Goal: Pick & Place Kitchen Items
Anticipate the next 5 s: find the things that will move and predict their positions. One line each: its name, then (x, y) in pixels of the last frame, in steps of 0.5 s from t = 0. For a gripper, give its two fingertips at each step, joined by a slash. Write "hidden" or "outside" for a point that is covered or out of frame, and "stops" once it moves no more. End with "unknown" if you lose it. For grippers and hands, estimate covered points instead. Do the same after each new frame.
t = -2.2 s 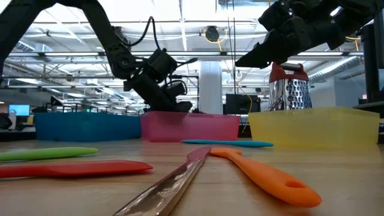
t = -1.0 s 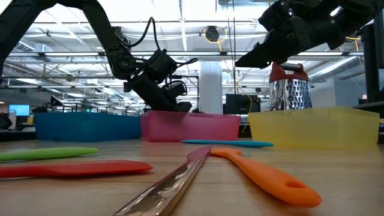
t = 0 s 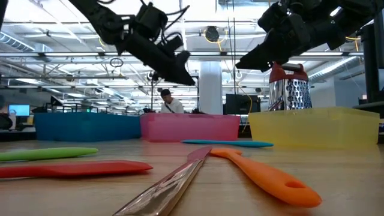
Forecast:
metal table knife: (171, 185) (171, 185) (171, 185) (171, 185) (171, 185) (171, 185) (171, 185) (171, 185) (171, 185) (171, 185) (130, 168)
red plastic knife: (75, 169) (75, 169) (75, 169) (75, 169) (75, 169) (75, 169) (75, 169) (75, 169) (75, 169) (75, 169) (68, 162)
robot's left gripper: (194, 83)/(196, 83) (183, 72)/(185, 71) (186, 68)/(187, 67) (187, 57)/(188, 54) (175, 38)/(175, 32) (160, 24)/(162, 15) (151, 84)/(155, 74) (194, 88)/(202, 80) (182, 137)/(192, 131) (190, 154)/(213, 148) (151, 167)/(158, 170)
robot's right gripper: (240, 61)/(236, 66) (240, 61)/(236, 67) (243, 67)/(239, 71) (245, 65)/(240, 70) (257, 54)/(246, 61) (275, 44)/(257, 52) (276, 45)/(257, 52) (273, 41)/(254, 45) (271, 36)/(252, 39) (270, 32)/(251, 36) (270, 32)/(251, 35)

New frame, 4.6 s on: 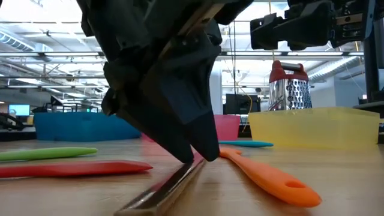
metal table knife: (171, 185) (120, 164) (156, 149) (163, 148) (160, 149) (153, 152) (153, 152) (153, 152) (153, 152) (154, 152) (150, 152)
orange peeler: (269, 178) (268, 178) (241, 176) stops
red plastic knife: (75, 169) (66, 161) (64, 153) (64, 152) (63, 153) (63, 157) stops
robot's left gripper: (189, 159)/(210, 155) (151, 164)/(156, 167) (174, 153)/(174, 153) (177, 153)/(177, 153) (181, 149)/(181, 149) (183, 141)/(183, 141) (173, 134)/(177, 135) (169, 90)/(175, 90) (171, 141)/(178, 139) (170, 146)/(177, 146) (163, 132)/(169, 132)
robot's right gripper: (270, 31)/(251, 35) (270, 32)/(251, 35) (270, 31)/(251, 36) (270, 32)/(251, 36) (271, 34)/(252, 39) (277, 47)/(257, 51) (277, 64)/(256, 66) (273, 56)/(253, 59) stops

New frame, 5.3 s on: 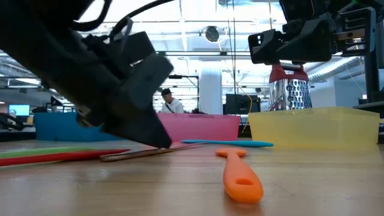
metal table knife: (152, 152) (169, 151) (169, 152) (169, 152) (167, 152) (166, 152) (165, 146) (166, 146) (172, 111) (174, 100) (173, 97)
robot's left gripper: (162, 146)/(168, 146) (164, 165)/(170, 167) (178, 135)/(184, 137) (175, 145)/(192, 148) (163, 174)/(175, 177) (169, 173)/(175, 175) (174, 147)/(177, 147) (175, 144)/(178, 145) (185, 110)/(188, 109) (175, 95)/(177, 95) (179, 78)/(181, 78)

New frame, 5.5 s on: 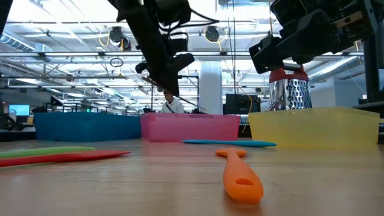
robot's left gripper: (177, 95)/(178, 95) (179, 103)/(181, 103) (182, 124)/(184, 124) (187, 129)/(189, 129) (187, 131)/(188, 132) (186, 131)/(189, 132) (185, 131)/(190, 132) (185, 130)/(190, 130) (193, 97)/(198, 96) (192, 58)/(197, 57) (192, 55)/(197, 54)
robot's right gripper: (271, 51)/(253, 60) (287, 43)/(264, 54) (299, 35)/(272, 46) (311, 26)/(280, 39) (311, 27)/(281, 40) (311, 28)/(281, 41) (301, 32)/(275, 47) (308, 58)/(288, 76) (317, 65)/(298, 83) (336, 66)/(314, 84) outside/(382, 119)

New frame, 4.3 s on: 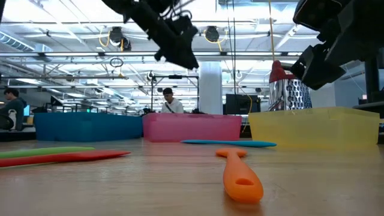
robot's left gripper: (194, 70)/(199, 68) (192, 55)/(197, 54) stops
robot's right gripper: (324, 67)/(304, 85) (377, 87)/(353, 104) outside outside outside outside outside outside outside outside outside

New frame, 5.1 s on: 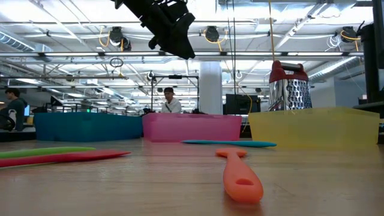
pink plastic knife: hidden hidden hidden hidden hidden (366, 129) (365, 138) (363, 147) (363, 151) (360, 152) (353, 151)

